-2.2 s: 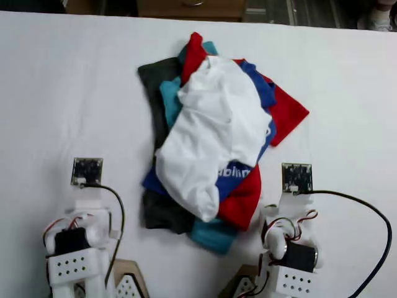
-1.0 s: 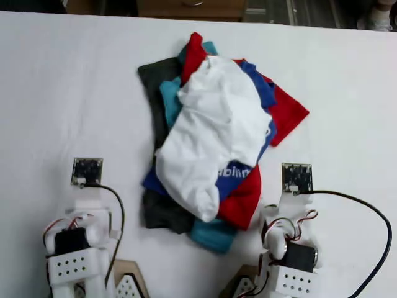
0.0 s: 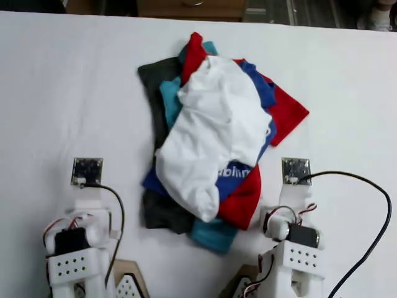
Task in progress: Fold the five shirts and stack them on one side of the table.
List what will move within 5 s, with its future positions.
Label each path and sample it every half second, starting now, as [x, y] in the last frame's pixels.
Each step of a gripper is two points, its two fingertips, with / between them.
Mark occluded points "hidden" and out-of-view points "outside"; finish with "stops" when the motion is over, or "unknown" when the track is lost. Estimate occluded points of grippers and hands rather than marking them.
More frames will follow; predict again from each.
white shirt: [212, 134] [212, 134] [212, 134] [212, 134] [212, 134] [213, 133] [215, 132] [215, 132] [164, 118] [64, 134] [10, 160]
blue printed shirt: [217, 140] [217, 140] [217, 140] [217, 140] [217, 140] [217, 139] [216, 139] [215, 140] [188, 129] [173, 126] [171, 126]
red shirt: [231, 127] [231, 127] [231, 127] [231, 127] [231, 127] [231, 127] [231, 127] [231, 127] [224, 127] stops
teal shirt: [198, 148] [198, 148] [198, 148] [199, 147] [199, 147] [200, 147] [200, 147] [200, 147] [192, 148] [189, 149] [189, 149]
dark gray shirt: [179, 147] [179, 147] [179, 147] [179, 147] [179, 147] [179, 147] [179, 147] [179, 147] [173, 145] stops
left gripper: [92, 214]/[86, 214] [92, 214]/[86, 214] [97, 214]/[91, 214] [100, 211]/[91, 209] [124, 193]/[102, 181] [160, 172]/[133, 153] [188, 159]/[170, 142] [186, 168]/[178, 160] [114, 138]/[107, 132] outside outside
right gripper: [287, 208]/[293, 209] [264, 206]/[270, 206] [253, 205]/[259, 204] [247, 204]/[253, 202] [255, 191]/[269, 185] [281, 177]/[306, 168] [297, 184]/[324, 175] [299, 189]/[327, 180] [299, 189]/[328, 180] [283, 191]/[310, 179] [260, 192]/[295, 169]

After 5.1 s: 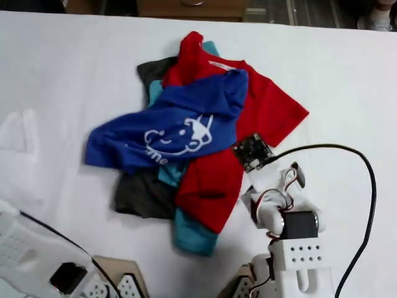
white shirt: [10, 164] [11, 173] [11, 173] [11, 173] [11, 173] [11, 173] [11, 173] [11, 173] hidden hidden hidden
blue printed shirt: [171, 126] [171, 126] [171, 126] [157, 125] [84, 124] [4, 168] [5, 172] [6, 177] hidden hidden hidden
red shirt: [221, 127] [221, 127] [221, 127] [209, 127] [168, 131] [135, 140] [135, 140] [135, 140] [97, 142] [50, 144] [36, 160]
teal shirt: [189, 149] [189, 149] [189, 149] [171, 146] [98, 150] [28, 190] [27, 192] stops
dark gray shirt: [171, 144] [171, 144] [171, 144] [170, 144] [169, 144] [169, 144] [169, 144] [169, 144] [124, 145] [68, 146] [52, 155]
left gripper: outside [108, 137]/[75, 121] [194, 181]/[174, 155] [141, 153]/[135, 148] [40, 117]/[34, 113] outside outside [152, 180]/[124, 152] [88, 166]/[69, 149] [7, 149]/[1, 146] outside
right gripper: [256, 191]/[294, 165] [268, 193]/[311, 169] [295, 197]/[345, 180] [294, 197]/[344, 179] [284, 195]/[332, 174] [264, 192]/[307, 166] [268, 193]/[312, 168] [272, 195]/[317, 171] [273, 194]/[318, 170] [273, 194]/[318, 169] [234, 181]/[272, 153]

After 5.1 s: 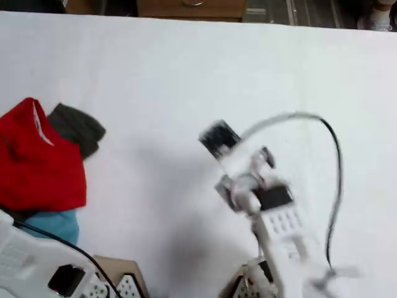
red shirt: [34, 163] [34, 163] [35, 163] [44, 162] [89, 149] [231, 160] [222, 160] [222, 160] [203, 154] [180, 147] [157, 139]
dark gray shirt: [48, 156] [48, 156] [49, 156] [54, 154] [92, 151] [214, 174] [208, 180] [208, 180] hidden hidden hidden
left gripper: outside outside outside [24, 152]/[17, 150] [107, 129]/[99, 125] [234, 169]/[225, 159] [115, 155]/[71, 137] [105, 156]/[61, 144] [103, 168]/[60, 156] [104, 183]/[61, 168] [105, 198]/[62, 181]
right gripper: [226, 179]/[263, 150] [134, 168]/[153, 135] [116, 161]/[128, 134] [181, 134]/[192, 117] [262, 121]/[274, 110] [299, 138]/[313, 125] [274, 135]/[290, 124] [238, 168]/[259, 150] [211, 162]/[230, 146] [187, 145]/[200, 134] [162, 129]/[171, 122]

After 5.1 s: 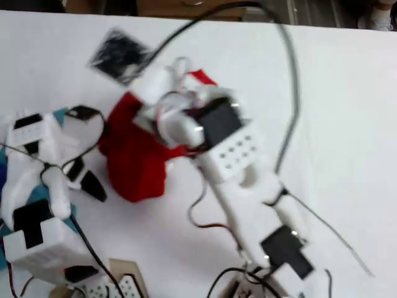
red shirt: [152, 138] [138, 144] [123, 149] [115, 153] [84, 147] [29, 168] [18, 169] [8, 171] [4, 172] [4, 172] [3, 168]
dark gray shirt: hidden hidden hidden [102, 158] [62, 155] [19, 174] [21, 176] stops
left gripper: [105, 201]/[62, 183] [104, 194]/[62, 175] [103, 187]/[62, 167] [104, 181]/[67, 165] [36, 148]/[29, 144] outside outside outside outside outside outside
right gripper: [158, 125]/[165, 119] [161, 121]/[171, 110] [164, 117]/[176, 102] [190, 102]/[203, 87] [180, 104]/[194, 88] [158, 114]/[171, 98] stops

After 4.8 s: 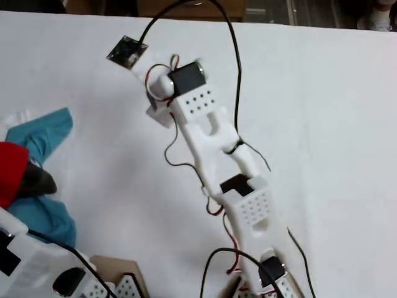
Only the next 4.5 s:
red shirt: [4, 172] [2, 163] [1, 138] [69, 135] [136, 132] [188, 133] [179, 148] stops
teal shirt: [30, 190] [30, 190] [30, 190] [30, 190] [30, 190] [30, 190] [30, 190] [28, 189] [19, 186] [22, 186]
dark gray shirt: [24, 179] [19, 178] [24, 169] [39, 162] [55, 154] [67, 148] [66, 148] [53, 152] [13, 159] [22, 155]
left gripper: outside outside [5, 145]/[0, 143] [67, 122]/[61, 118] [129, 98]/[121, 93] [164, 95]/[150, 86] [95, 159]/[62, 142] [47, 175]/[25, 165] outside outside
right gripper: [155, 115]/[169, 99] [155, 115]/[169, 99] [155, 115]/[169, 99] [200, 113]/[215, 98] [245, 111]/[261, 98] [277, 110]/[293, 97] [252, 111]/[268, 99] [219, 118]/[234, 104] [186, 141]/[200, 124] [139, 171]/[152, 147]

